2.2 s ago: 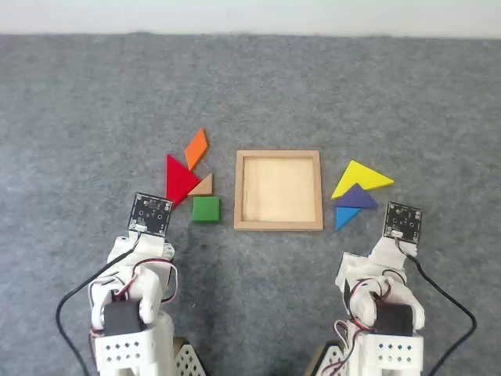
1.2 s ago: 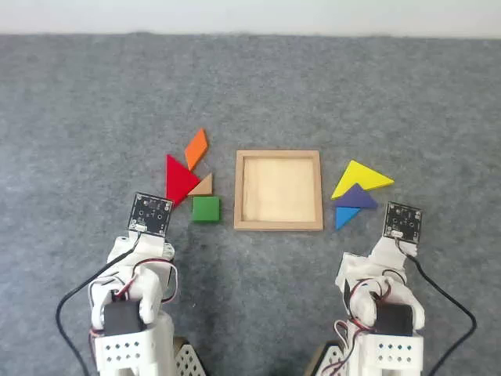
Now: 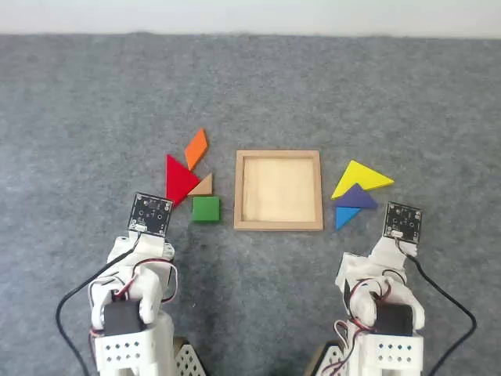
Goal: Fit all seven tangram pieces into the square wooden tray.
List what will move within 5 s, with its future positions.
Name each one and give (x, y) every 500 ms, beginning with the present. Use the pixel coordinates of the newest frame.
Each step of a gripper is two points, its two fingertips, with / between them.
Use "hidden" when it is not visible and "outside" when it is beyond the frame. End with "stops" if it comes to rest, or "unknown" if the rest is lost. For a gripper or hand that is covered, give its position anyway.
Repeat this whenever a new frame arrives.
left gripper: (153, 241)/(159, 242) (153, 245)/(159, 245) (141, 246)/(147, 246) (132, 247)/(138, 247) stops
right gripper: (377, 254)/(384, 255) (359, 255)/(371, 254) (335, 249)/(362, 241) (363, 203)/(380, 195) (349, 183)/(366, 173) (346, 194)/(363, 188) (345, 200)/(363, 198) (344, 206)/(363, 208) (355, 200)/(374, 202) (366, 193)/(385, 196) (357, 191)/(377, 193)

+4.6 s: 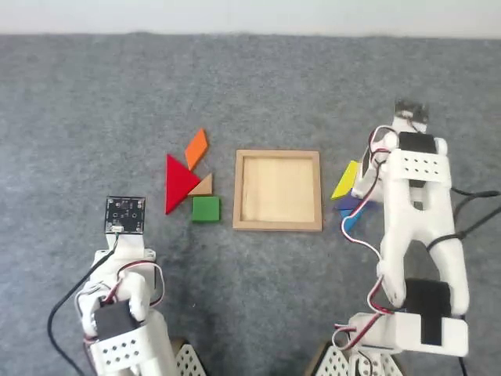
dark purple triangle: (356, 201) (356, 201) (357, 202) (358, 204) (359, 215) (352, 224) (346, 233) stops
small blue triangle: (349, 217) (349, 217) (350, 218) (350, 221) (350, 232) (348, 241) (347, 251) stops
right gripper: (368, 192)/(387, 195) (355, 190)/(374, 193) (355, 190)/(374, 193) (356, 191)/(376, 193) (360, 193)/(381, 194) (354, 183)/(373, 190) (348, 172)/(366, 185) (354, 161)/(373, 182) (356, 157)/(375, 179) stops

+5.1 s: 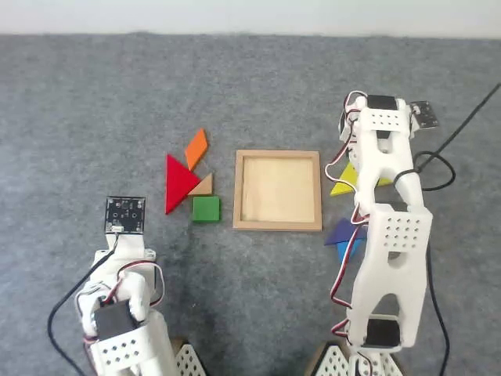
large yellow triangle: (359, 177) (359, 177) (359, 177) (359, 178) (363, 174) (366, 169) (369, 165) (368, 169) stops
right gripper: (356, 157)/(377, 181) (353, 157)/(377, 184) (350, 157)/(377, 186) (351, 157)/(377, 186) (352, 152)/(377, 171) (353, 146)/(377, 156) (354, 141)/(377, 140) (352, 160)/(376, 163) (356, 161)/(378, 165) (355, 161)/(379, 166) (343, 159)/(375, 160)

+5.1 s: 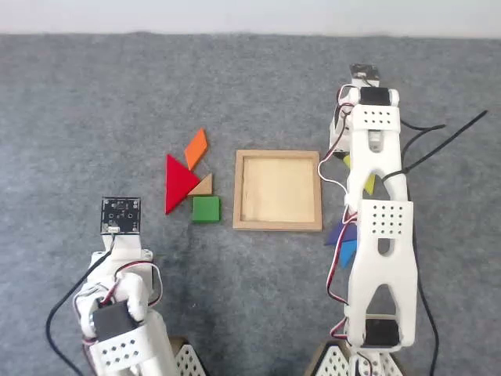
large yellow triangle: (365, 168) (365, 168) (362, 167) (358, 163) (351, 157) (348, 155) (348, 155) (349, 156) (349, 158) (349, 160) (350, 146)
right gripper: (341, 158)/(374, 159) (337, 163)/(373, 159) (336, 162)/(373, 160) (333, 157)/(367, 153) (304, 155)/(329, 141) (299, 155)/(324, 140) (320, 153)/(352, 146) (327, 153)/(358, 148) (330, 153)/(359, 150) (333, 154)/(360, 151) (333, 140)/(360, 136)

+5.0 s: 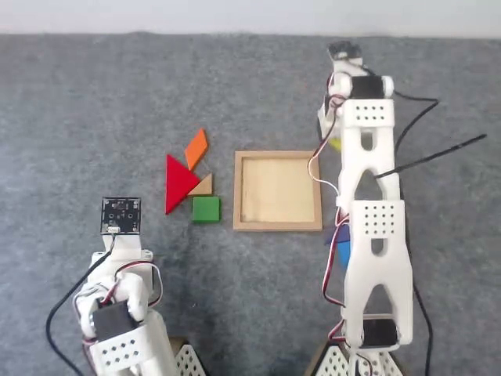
large yellow triangle: (350, 146) (308, 145) (282, 149) (277, 166) (275, 169) (276, 167) stops
left gripper: (128, 248)/(135, 248) (128, 248)/(135, 248) (128, 248)/(135, 248) (128, 248)/(135, 248) (128, 248)/(135, 248) (128, 248)/(135, 248) (128, 248)/(135, 248) (128, 247)/(134, 247) (131, 235)/(140, 235) (149, 189)/(178, 195) (164, 177)/(206, 182)
right gripper: (333, 140)/(360, 136) (298, 152)/(316, 136) (281, 161)/(288, 139) (280, 173)/(286, 147) (269, 185)/(281, 162) (274, 186)/(287, 172) (283, 183)/(295, 176) (297, 186)/(308, 181) (332, 211)/(343, 207) (343, 210)/(355, 208) (345, 213)/(357, 210)

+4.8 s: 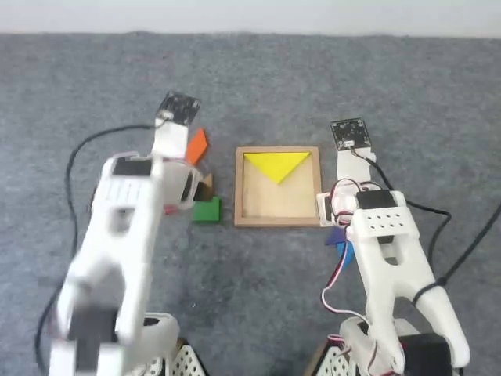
small tan triangle: (204, 187) (204, 187) (204, 187) (204, 190) (204, 192) (207, 197) stops
left gripper: (168, 182)/(210, 191) (158, 169)/(200, 168) (160, 181)/(203, 178) (160, 186)/(202, 184) (161, 188)/(198, 187) (161, 191)/(207, 186) (162, 191)/(206, 186) (162, 188)/(205, 182) (162, 186)/(205, 179) stops

